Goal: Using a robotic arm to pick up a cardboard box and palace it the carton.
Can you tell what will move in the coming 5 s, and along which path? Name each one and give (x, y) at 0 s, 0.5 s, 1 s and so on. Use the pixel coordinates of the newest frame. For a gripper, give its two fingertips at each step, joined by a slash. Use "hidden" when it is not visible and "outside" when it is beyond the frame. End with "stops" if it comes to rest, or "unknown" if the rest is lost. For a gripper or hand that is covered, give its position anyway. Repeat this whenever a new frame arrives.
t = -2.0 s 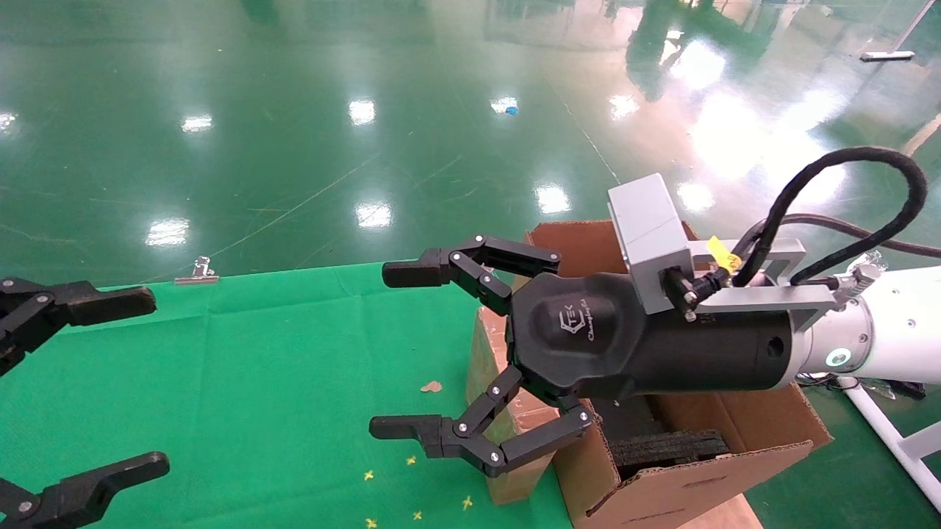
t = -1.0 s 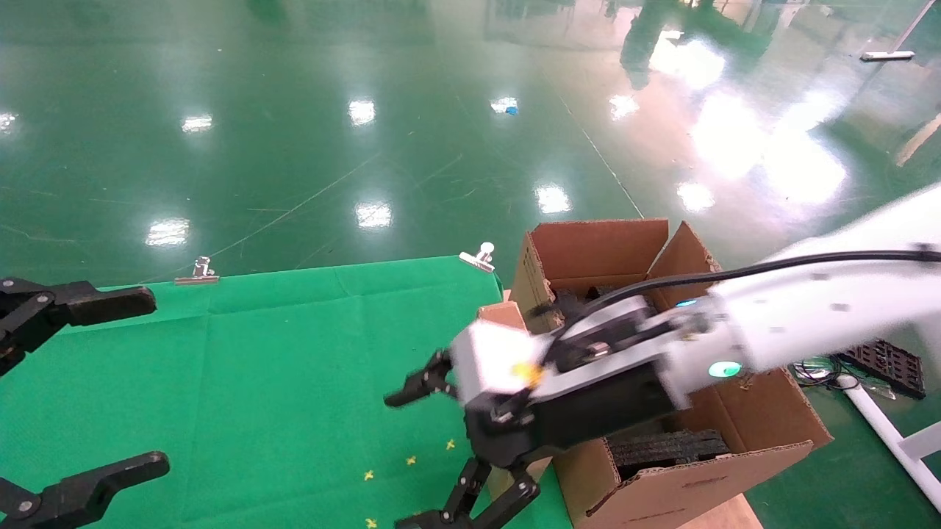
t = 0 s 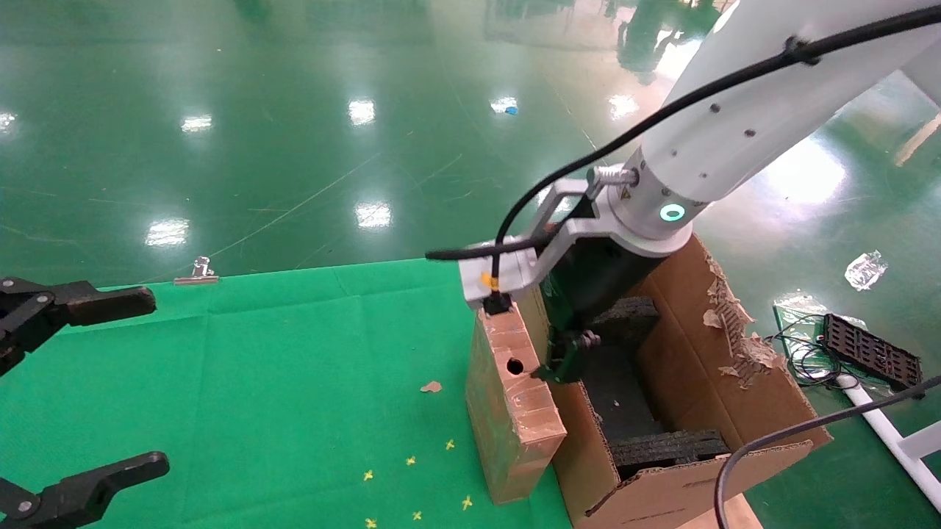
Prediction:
small brown cardboard box: (512, 404) (512, 404) (512, 404) (508, 404) (508, 404) (508, 404) (513, 403) (510, 362) (487, 263) (640, 115) (712, 279)
robot's left gripper: outside/(34, 372) outside/(34, 372) outside/(34, 372) outside/(34, 372) outside/(34, 372) outside/(34, 372) outside/(39, 374) (66, 498)/(60, 390) (80, 458)/(77, 416) (82, 440)/(81, 431) (82, 441)/(81, 430)
robot's right gripper: (522, 391)/(505, 324) (540, 426)/(520, 358) (542, 426)/(525, 358) (519, 400)/(533, 338) (495, 389)/(539, 356) (490, 408)/(536, 378) (500, 418)/(541, 389) (514, 419)/(541, 400) (513, 283)/(524, 276) (646, 181)/(657, 177) (711, 288)/(722, 285)

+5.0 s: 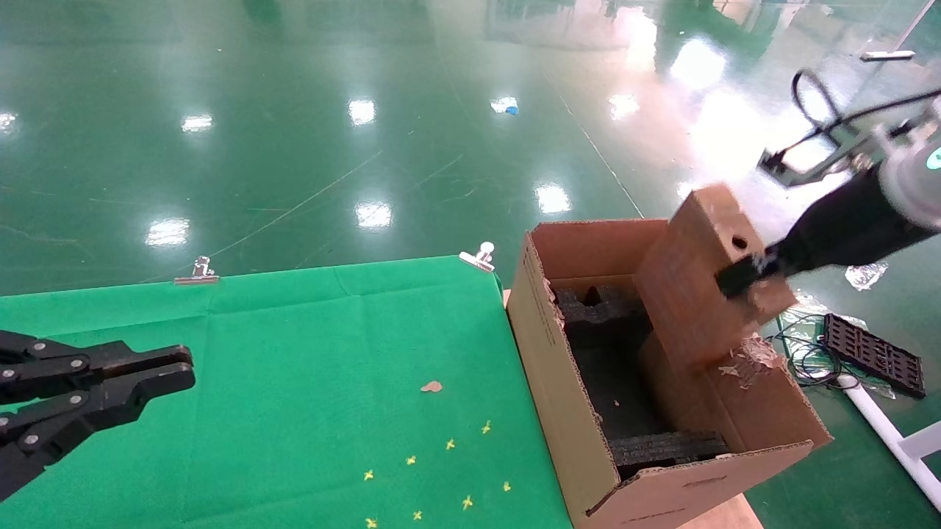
small brown cardboard box: (712, 279) (720, 325) (704, 353) (687, 367) (683, 369) (679, 384) (662, 397) stops
robot's left gripper: (82, 441)/(81, 430) (80, 460)/(77, 414) (66, 499)/(59, 389) outside/(39, 375) outside/(33, 372) stops
robot's right gripper: (711, 288)/(722, 285) (727, 333)/(738, 331) (714, 363)/(725, 361) (695, 381)/(703, 380) (692, 381)/(701, 379) (692, 378)/(712, 373) (668, 304)/(706, 294) (676, 199)/(726, 184) (599, 231)/(640, 212) (486, 289)/(516, 260) (415, 333)/(437, 283)

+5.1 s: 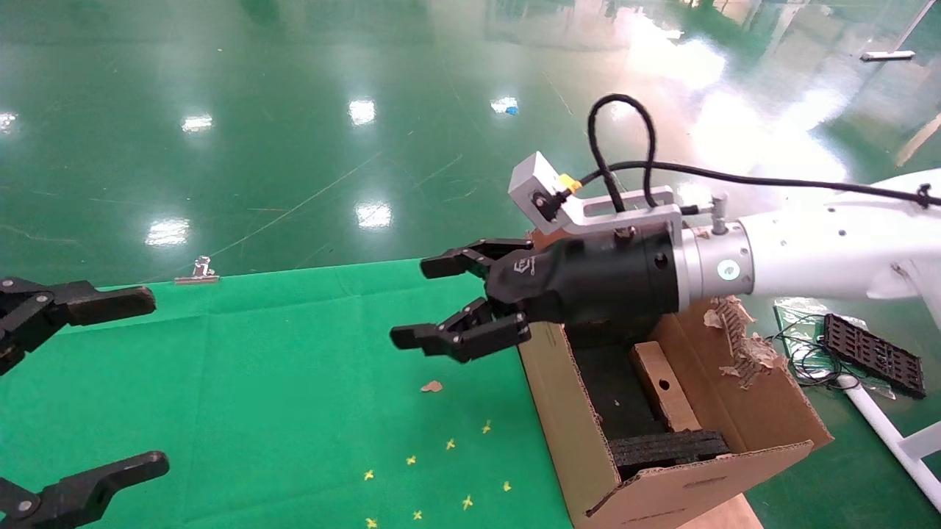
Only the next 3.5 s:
robot's right gripper: (406, 341)/(426, 286) (388, 399)/(397, 300) (395, 442)/(398, 314) (393, 432)/(397, 311) stops

